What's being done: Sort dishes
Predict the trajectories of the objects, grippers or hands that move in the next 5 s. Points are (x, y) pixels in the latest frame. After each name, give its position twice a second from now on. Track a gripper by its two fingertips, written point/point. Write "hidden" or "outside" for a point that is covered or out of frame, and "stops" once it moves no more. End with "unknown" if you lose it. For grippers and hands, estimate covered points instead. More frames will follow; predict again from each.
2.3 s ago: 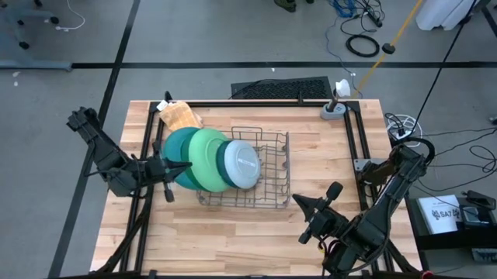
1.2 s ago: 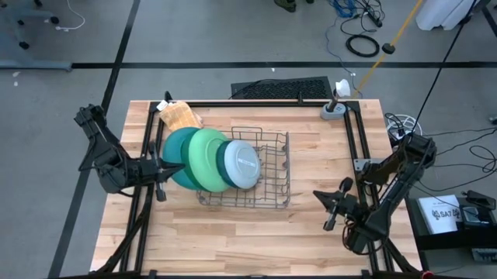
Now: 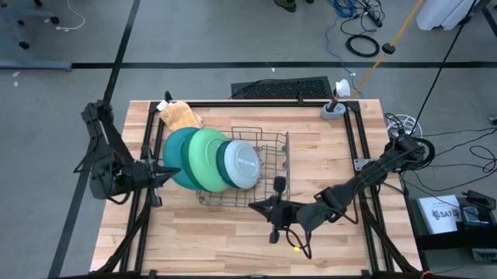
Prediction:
wire dish rack: (243, 168) (243, 168) (243, 168) (243, 168) (243, 168) (243, 168) (244, 170) (254, 179) (271, 190) (277, 184) (270, 184)
large teal plate: (187, 158) (187, 158) (187, 158) (187, 158) (187, 158) (187, 158) (188, 163) (196, 186) (214, 204) (218, 189) (210, 184)
dark green plate: (201, 160) (201, 160) (201, 160) (201, 160) (201, 160) (201, 160) (202, 164) (209, 184) (228, 200) (232, 187) (224, 184)
light green plate: (211, 160) (211, 160) (211, 160) (211, 160) (211, 160) (211, 160) (212, 164) (219, 182) (236, 197) (241, 185) (233, 182)
small dark teal plate: (234, 164) (234, 164) (234, 164) (234, 164) (234, 164) (234, 164) (234, 166) (240, 177) (256, 188) (262, 181) (256, 181)
small pale blue plate: (242, 164) (242, 164) (242, 164) (242, 164) (242, 164) (242, 164) (243, 166) (249, 175) (263, 186) (270, 179) (264, 179)
robot's right gripper: (249, 205)/(249, 205) (247, 205)/(247, 205) (271, 186)/(271, 186) (271, 176)/(271, 176) (275, 157)/(277, 154) (282, 157)/(290, 152) (284, 157)/(291, 153) (288, 154)/(290, 154) (303, 156)/(304, 155) (319, 156)/(320, 156) (306, 161)/(310, 160)

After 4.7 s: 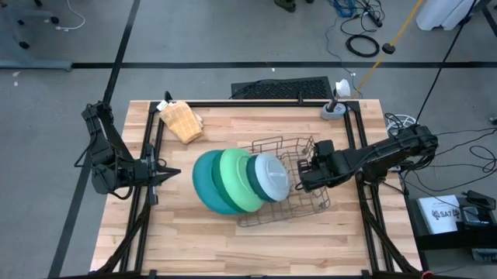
wire dish rack: (279, 182) (270, 184) (269, 184) (269, 184) (269, 184) (274, 184) stops
large teal plate: (220, 182) (209, 185) (207, 185) (208, 185) (208, 185) (213, 182) (217, 181) (218, 181) (221, 180) stops
dark green plate: (234, 182) (223, 185) (222, 185) (222, 185) (223, 185) (228, 183) (232, 181) (233, 181) stops
light green plate: (243, 181) (233, 182) (231, 183) (232, 183) (232, 183) (238, 181) (242, 179) stops
small dark teal plate: (264, 178) (255, 181) (253, 181) (253, 181) (254, 181) (259, 180) (263, 179) stops
small pale blue plate: (273, 177) (263, 179) (262, 179) (262, 179) (262, 179) (268, 178) (272, 177) stops
robot's left gripper: (181, 172)/(181, 172) (181, 172)/(181, 172) (182, 172)/(182, 173) (182, 173)/(182, 174) (182, 174)/(182, 174) (182, 174)/(183, 174) (182, 174)/(182, 174) (185, 172)/(185, 173) (190, 183)/(191, 183) (201, 171)/(201, 172) (213, 174)/(213, 174)
robot's right gripper: (318, 158)/(319, 158) (300, 160)/(308, 158) (292, 148)/(302, 144) (281, 159)/(281, 159) (289, 157)/(289, 157) (302, 151)/(302, 151) (301, 149)/(301, 149) (262, 154)/(262, 152) (257, 163)/(257, 163) (249, 168)/(249, 168) (241, 173)/(241, 173)

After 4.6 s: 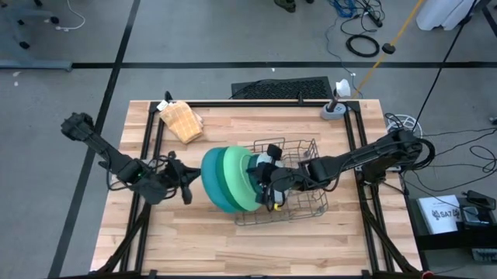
robot's left gripper: (204, 170)/(204, 171) (212, 174)/(213, 174) (193, 170)/(193, 171) (196, 170)/(196, 171) (207, 173)/(207, 173) (207, 177)/(207, 177) (195, 177)/(196, 177) (193, 174)/(193, 175) (196, 179)/(196, 180) (198, 187)/(198, 188) (204, 189)/(204, 190)
robot's right gripper: (247, 170)/(247, 170) (238, 175)/(238, 175) (238, 179)/(238, 179) (238, 179)/(238, 179) (238, 179)/(238, 179) (238, 183)/(238, 183) (272, 204)/(272, 204) (288, 207)/(289, 205) (312, 169)/(312, 169) (295, 198)/(295, 198) (284, 202)/(284, 202)

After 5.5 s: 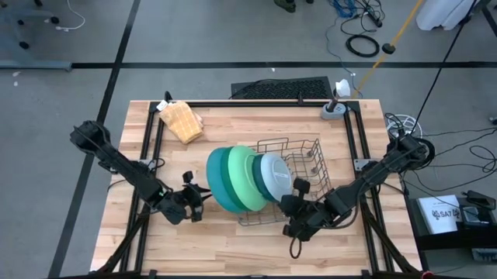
wire dish rack: (282, 182) (282, 182) (282, 182) (282, 182) (280, 182) (271, 182) (265, 182) (262, 182) stops
large teal plate: (230, 180) (230, 180) (230, 180) (230, 180) (228, 180) (219, 177) (213, 175) (210, 174) stops
dark green plate: (241, 179) (241, 179) (241, 179) (241, 179) (239, 179) (230, 177) (224, 176) (221, 175) stops
light green plate: (249, 178) (249, 178) (249, 178) (249, 178) (248, 177) (239, 176) (233, 175) (230, 174) stops
small dark teal plate: (269, 178) (269, 178) (269, 178) (269, 178) (267, 178) (259, 178) (254, 178) (251, 177) stops
small pale blue plate: (276, 177) (276, 177) (276, 177) (276, 177) (275, 177) (268, 177) (262, 177) (259, 177) stops
robot's left gripper: (212, 192)/(213, 196) (204, 186)/(204, 190) (195, 177)/(195, 181) (195, 177)/(195, 182) (195, 177)/(195, 182) (195, 177)/(195, 182) (195, 177)/(195, 182) (193, 170)/(194, 174) (186, 167)/(186, 172) (182, 160)/(182, 164) (180, 160)/(180, 164)
robot's right gripper: (279, 204)/(279, 204) (274, 204)/(274, 204) (311, 167)/(311, 167) (325, 156)/(325, 156) (324, 173)/(324, 173) (315, 185)/(315, 185) (308, 184)/(308, 184) (306, 182)/(306, 182) (302, 181)/(302, 181) (305, 179)/(305, 179) (307, 174)/(307, 174)

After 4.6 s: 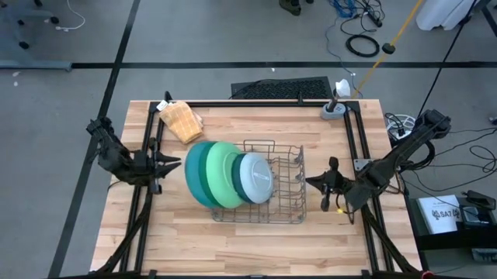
robot's left gripper: (181, 160)/(181, 164) (180, 161)/(180, 164) (177, 161)/(177, 162) (183, 164)/(183, 164) (189, 166)/(189, 166) (190, 166)/(190, 167) (187, 163)/(187, 164) (191, 164)/(191, 165) (194, 167)/(194, 168) stops
robot's right gripper: (305, 179)/(305, 179) (306, 173)/(306, 173) (306, 166)/(306, 166) (309, 162)/(309, 162) (311, 161)/(311, 161) (312, 163)/(312, 163) stops

